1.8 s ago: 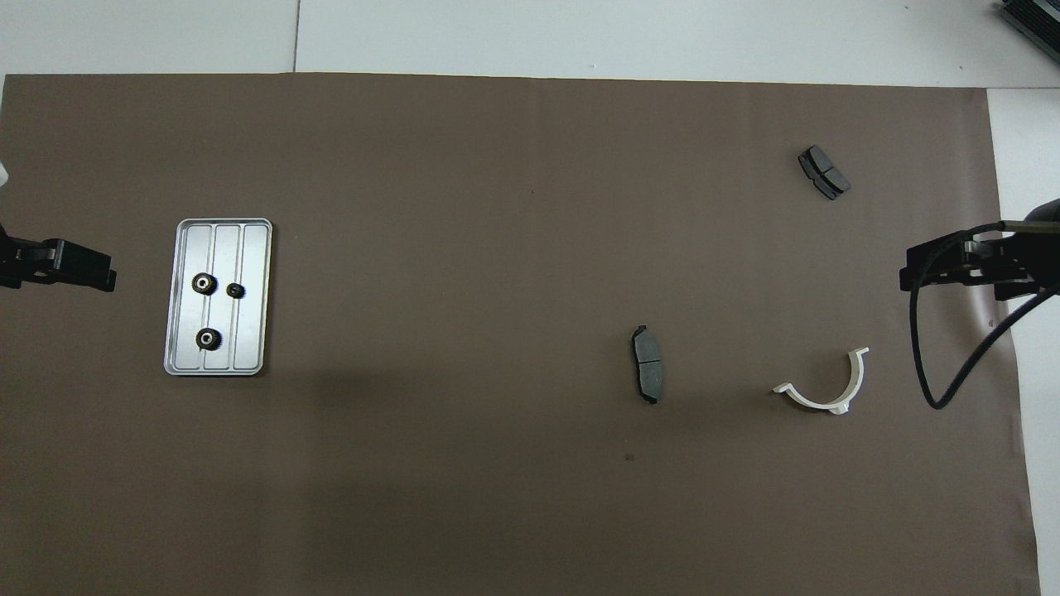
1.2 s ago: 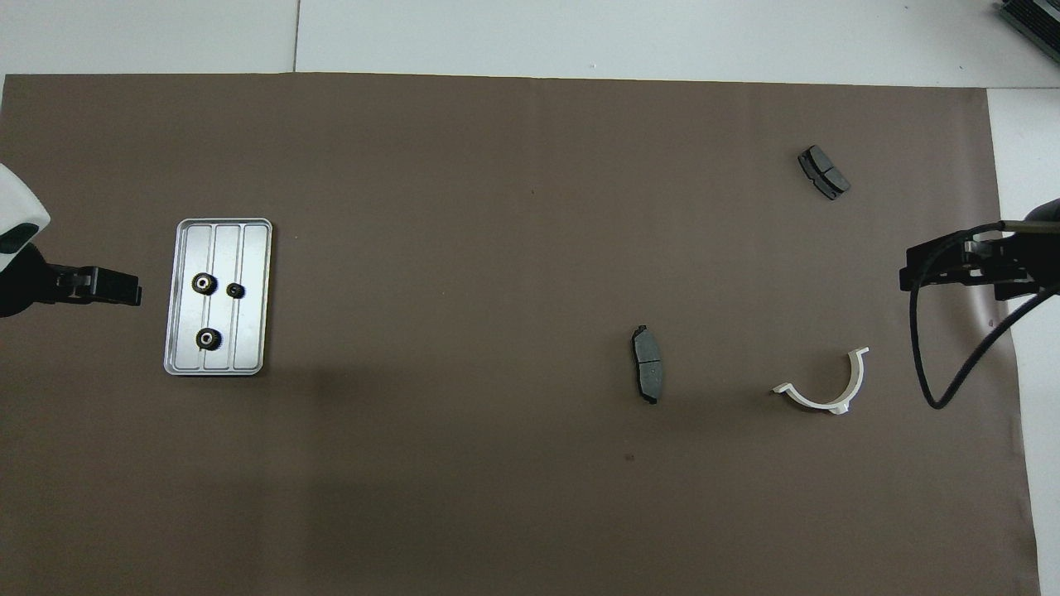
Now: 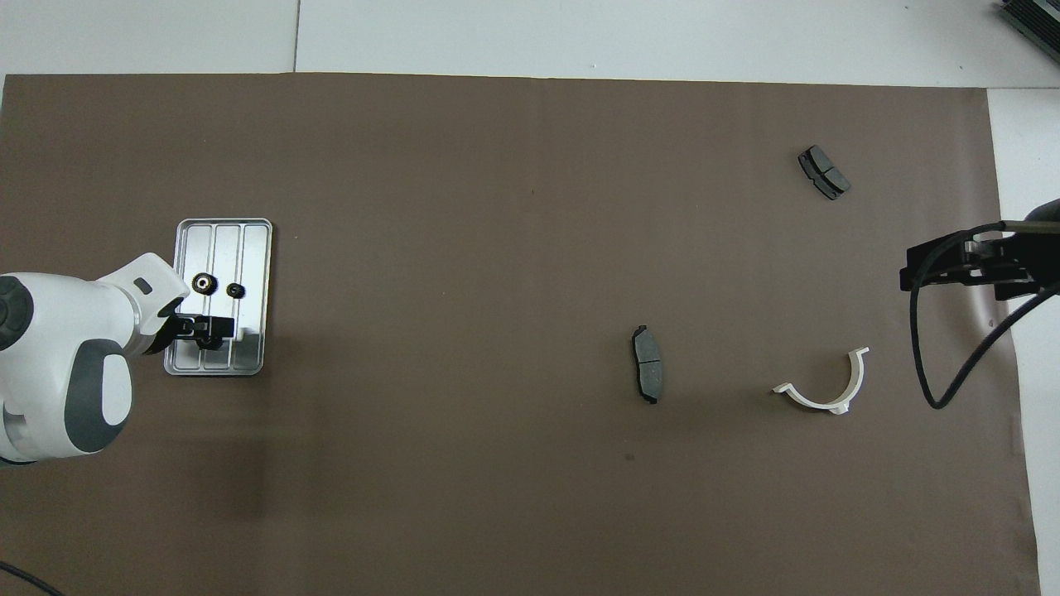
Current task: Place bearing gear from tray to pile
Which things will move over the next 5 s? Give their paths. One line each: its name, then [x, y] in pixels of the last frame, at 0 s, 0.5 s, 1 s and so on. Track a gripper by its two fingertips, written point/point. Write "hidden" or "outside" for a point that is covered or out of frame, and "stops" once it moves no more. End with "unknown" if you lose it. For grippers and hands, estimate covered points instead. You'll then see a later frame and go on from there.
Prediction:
black bearing gear: [209, 339] [208, 340] [200, 343] [244, 311] [340, 279] hidden [527, 247] [527, 249] [527, 252] [527, 252] hidden
robot's left gripper: [227, 327]/[167, 327] [226, 331]/[169, 331] [213, 335]/[192, 335] [234, 294]/[211, 294] [356, 271]/[334, 269] [453, 244]/[431, 244] [528, 232]/[508, 234] [561, 229]/[510, 235] [474, 215]/[416, 229] [336, 225]/[278, 236] [262, 250]/[206, 257]
robot's right gripper: [996, 291]/[906, 282] [996, 291]/[906, 282] [996, 291]/[906, 282] [996, 291]/[906, 282] [996, 291]/[906, 282] [1001, 290]/[911, 281] [978, 265]/[894, 256] [840, 227]/[770, 224] [686, 216]/[624, 208] [574, 240]/[517, 238] [558, 246]/[504, 250]

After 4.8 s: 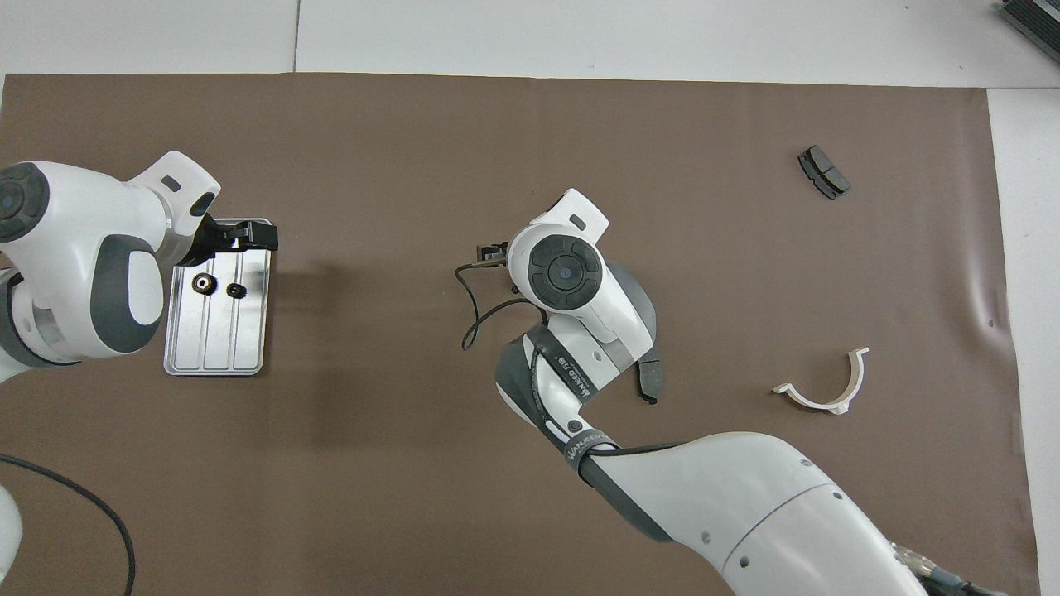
black bearing gear: [204, 283] [204, 283] [204, 283] [204, 283] [204, 283] [204, 283] [205, 289] [245, 290] [325, 265] [432, 234] [497, 225]
robot's left gripper: [275, 243]/[217, 250] [247, 264]/[192, 274] [231, 279]/[190, 288] [225, 281]/[198, 287] [220, 271]/[188, 278] [217, 279]/[196, 284] [219, 288]/[199, 292] [259, 298]/[239, 303] [332, 268]/[311, 271] [447, 234]/[425, 237] [515, 216]/[495, 220]
robot's right gripper: [557, 248]/[501, 252] [546, 249]/[514, 252] [542, 248]/[521, 251] [640, 202]/[617, 204] [820, 212]/[796, 215] [825, 261]/[803, 263] [840, 258]/[803, 260] [889, 221]/[824, 224] [894, 213]/[823, 209] [870, 219]/[801, 210] [856, 219]/[788, 211]

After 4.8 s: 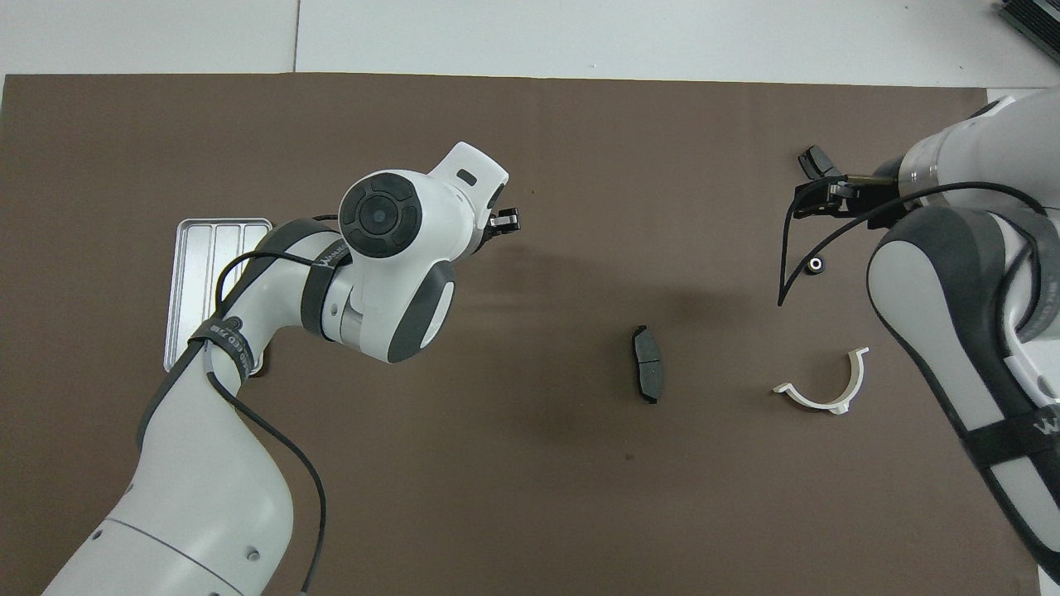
black bearing gear: [497, 225] hidden [528, 238] [528, 238] [528, 238] hidden hidden hidden hidden hidden hidden
small black gear: hidden [235, 303] [235, 303] hidden hidden [235, 303] [235, 303] [237, 303] [240, 262] [274, 229] [401, 207]
robot's left gripper: [496, 228]/[475, 232] [537, 224]/[516, 227] [556, 223]/[508, 230] [497, 224]/[440, 235] [376, 240]/[317, 250] [283, 263]/[225, 273] [263, 294]/[218, 302] [253, 303]/[233, 306] [244, 272]/[229, 274] [293, 230]/[278, 232] [407, 208]/[392, 211]
robot's right gripper: [868, 221]/[799, 212] [824, 215]/[758, 209] [769, 211]/[707, 206] [691, 197]/[632, 194] [588, 221]/[532, 228] [567, 213]/[512, 229] [559, 222]/[510, 236] [549, 226]/[517, 236] [543, 230]/[516, 239] [556, 219]/[536, 224] [715, 188]/[691, 192]

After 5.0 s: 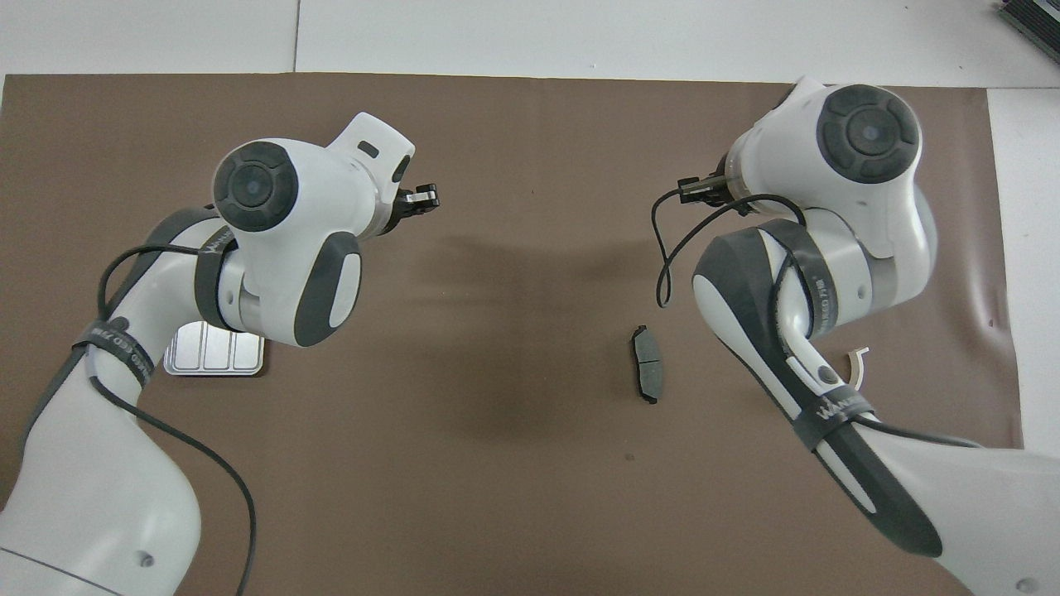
small black gear: [414, 205] hidden hidden hidden [555, 228] hidden hidden hidden hidden hidden hidden
robot's left gripper: [424, 207]/[409, 211] [517, 198]/[502, 201] [539, 198]/[525, 201] [571, 218]/[543, 223] [542, 220]/[485, 232] [382, 251]/[319, 258] [248, 269]/[179, 273] [134, 248]/[53, 253] [106, 269]/[20, 276] [113, 289]/[28, 295] [106, 290]/[19, 295]
robot's right gripper: [732, 192]/[708, 197] [759, 257]/[737, 262] [778, 278]/[751, 284] [815, 229]/[752, 236] [744, 197]/[681, 199] [601, 208]/[544, 218] [584, 216]/[545, 226] [574, 223]/[547, 231] [570, 227]/[549, 232] [574, 226]/[561, 230] [728, 194]/[712, 197]

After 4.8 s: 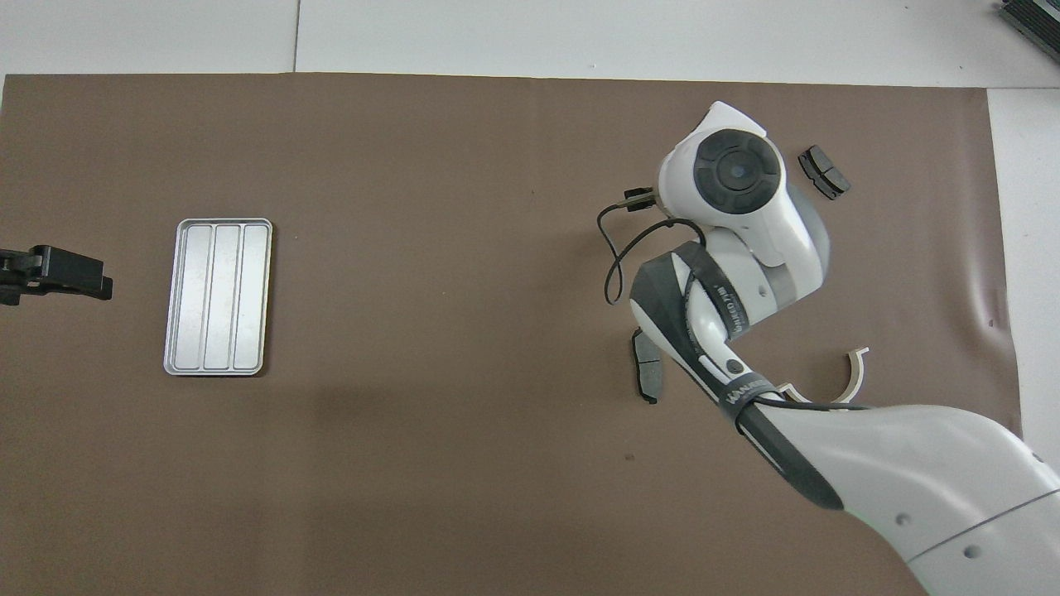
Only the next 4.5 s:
robot's right gripper: [674, 193]/[659, 197] [767, 223]/[752, 226] [779, 220]/[764, 222] [785, 235]/[758, 238] [850, 213]/[786, 214] [895, 239]/[825, 225] [978, 263]/[890, 247] [1002, 269]/[910, 256] [1033, 271]/[941, 257] [1032, 273]/[940, 260]

